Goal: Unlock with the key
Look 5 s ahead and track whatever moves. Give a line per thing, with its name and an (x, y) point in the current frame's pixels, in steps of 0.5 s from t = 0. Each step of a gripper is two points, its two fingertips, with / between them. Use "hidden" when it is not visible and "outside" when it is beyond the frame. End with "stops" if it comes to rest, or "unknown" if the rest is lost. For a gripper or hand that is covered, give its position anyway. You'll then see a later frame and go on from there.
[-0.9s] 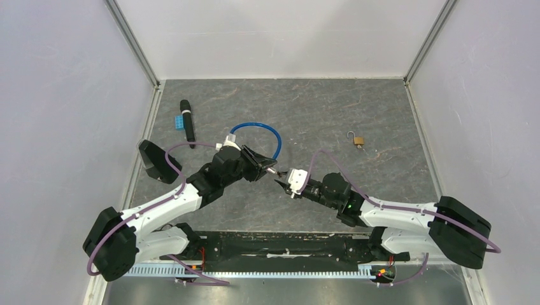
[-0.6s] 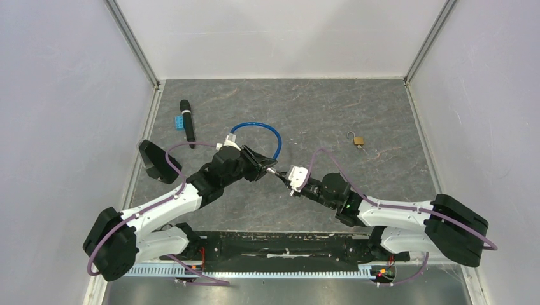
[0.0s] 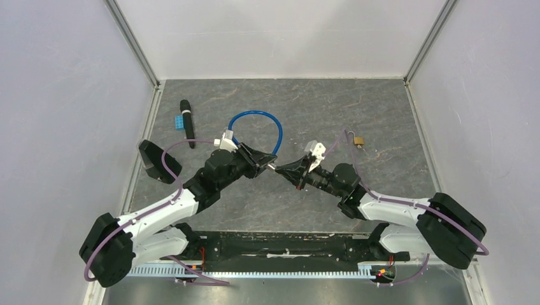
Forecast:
blue cable lock: (256, 137) (255, 138) (257, 138) (261, 137) (262, 136) (266, 136) (271, 134) (278, 135) (291, 141) (290, 146) (286, 149)
small metal key: (277, 169) (277, 167) (277, 168) (280, 171) (281, 170) (283, 172) (279, 176) (267, 180) (260, 179) (258, 172) (241, 173)
robot's left gripper: (274, 159)/(276, 156) (274, 153)/(276, 151) (275, 153)/(277, 151) (277, 155)/(279, 154) (277, 154)/(278, 152) (279, 156)/(280, 155) (279, 157)/(280, 156) (261, 164)/(264, 162) (258, 167)/(263, 166) (255, 161)/(262, 160) (230, 141)/(254, 139)
robot's right gripper: (276, 169)/(276, 169) (275, 165)/(275, 165) (275, 165)/(275, 165) (280, 169)/(280, 171) (291, 160)/(290, 164) (288, 145)/(286, 148) (287, 139)/(287, 140) (305, 131)/(305, 131) (323, 150)/(326, 151) (332, 140)/(351, 143) (348, 124)/(373, 125)

